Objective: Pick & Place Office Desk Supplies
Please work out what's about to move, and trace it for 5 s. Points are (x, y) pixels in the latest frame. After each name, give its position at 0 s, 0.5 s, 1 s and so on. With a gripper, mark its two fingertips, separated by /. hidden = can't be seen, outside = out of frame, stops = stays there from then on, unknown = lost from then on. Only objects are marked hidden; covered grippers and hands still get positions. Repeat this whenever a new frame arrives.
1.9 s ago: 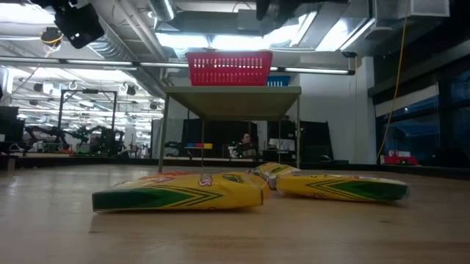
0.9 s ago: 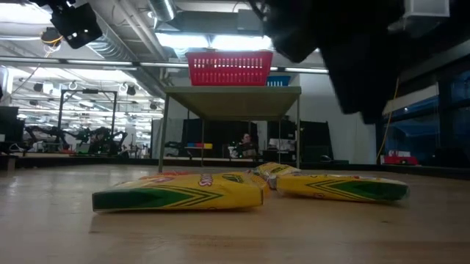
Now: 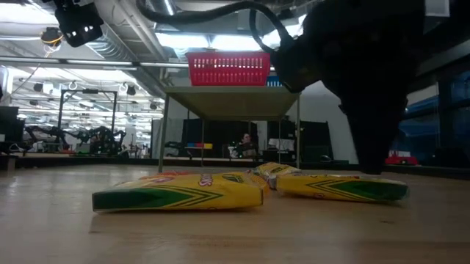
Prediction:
yellow and green crayon box: (342, 187) (348, 188) (352, 187) (279, 74) (221, 1) (211, 2) hidden hidden hidden hidden hidden
robot's left gripper: (100, 22)/outside (99, 22)/outside (99, 22)/outside (99, 17)/outside outside outside outside outside outside (186, 7)/outside outside
robot's right gripper: (351, 146)/(357, 150) (344, 166)/(351, 164) (353, 175)/(358, 172) (291, 86)/(294, 92) outside outside outside outside outside outside outside

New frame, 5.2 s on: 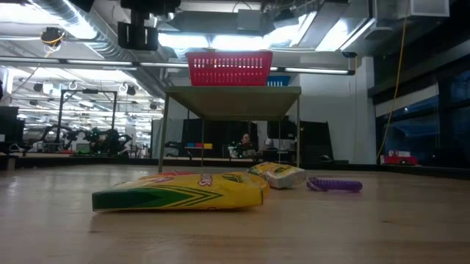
yellow and green crayon box: hidden hidden (148, 45) (159, 29) hidden hidden hidden hidden hidden hidden hidden
robot's left gripper: outside outside (146, 37)/(147, 32) (150, 24)/(150, 21) (184, 20)/(184, 18) (202, 49)/(202, 48) (200, 63)/(201, 62) (201, 61)/(205, 55) (187, 18)/(188, 7) outside outside
robot's right gripper: outside outside outside outside outside outside outside outside outside/(279, 3) (272, 93)/(301, 97) (264, 133)/(300, 136)

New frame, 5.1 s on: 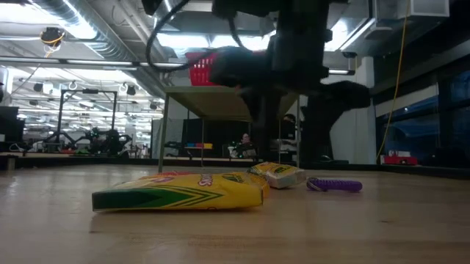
yellow and green crayon box: (278, 175) (272, 175) (269, 175) (266, 175) (264, 175) hidden hidden hidden hidden hidden hidden
robot's left gripper: outside outside outside outside (172, 1)/outside outside outside outside outside outside outside
robot's right gripper: (258, 137)/(294, 141) (258, 164)/(292, 163) (257, 166)/(291, 165) (264, 166)/(285, 165) (261, 166)/(279, 168) (232, 23)/(251, 41) outside outside outside outside outside

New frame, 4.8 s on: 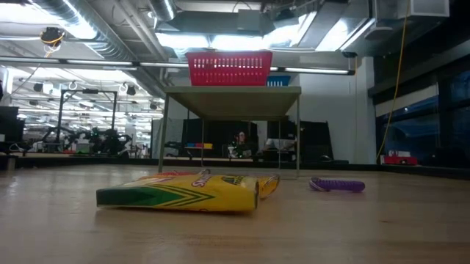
robot's left gripper: outside outside outside outside outside (192, 0)/outside (196, 53)/(198, 52) (201, 71)/(204, 71) (199, 56)/(203, 56) (179, 5)/outside outside

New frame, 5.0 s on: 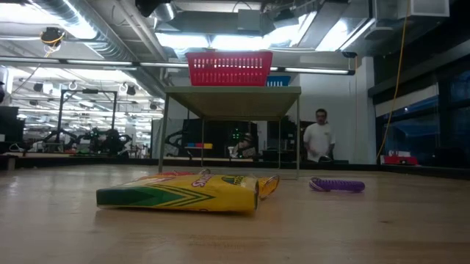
yellow and green crayon box: (179, 194) (179, 194) (179, 194) (179, 194) (177, 195) (173, 196) (161, 199) (154, 200) (154, 201) (155, 194) (160, 160)
robot's left gripper: outside (148, 13)/outside stops
robot's right gripper: outside (164, 20)/(190, 74) (154, 135)/(184, 141) (172, 152)/(199, 152) (167, 154)/(197, 155) (167, 173)/(194, 171) (159, 148)/(178, 151) (161, 146)/(180, 150) (153, 143)/(185, 152) (148, 175)/(181, 175) (167, 179)/(187, 176)

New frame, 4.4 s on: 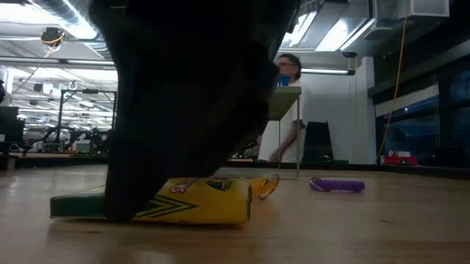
yellow and green crayon box: (154, 201) (159, 167) (163, 133) (166, 112) hidden hidden hidden hidden hidden hidden hidden
robot's left gripper: (146, 12)/outside (146, 13)/outside (144, 14)/outside (139, 10)/outside outside outside outside outside outside outside (178, 19)/(177, 19)
robot's right gripper: (147, 173)/(180, 174) (160, 177)/(182, 175) (176, 175)/(191, 174) (146, 23)/(165, 48) outside outside outside outside outside outside outside

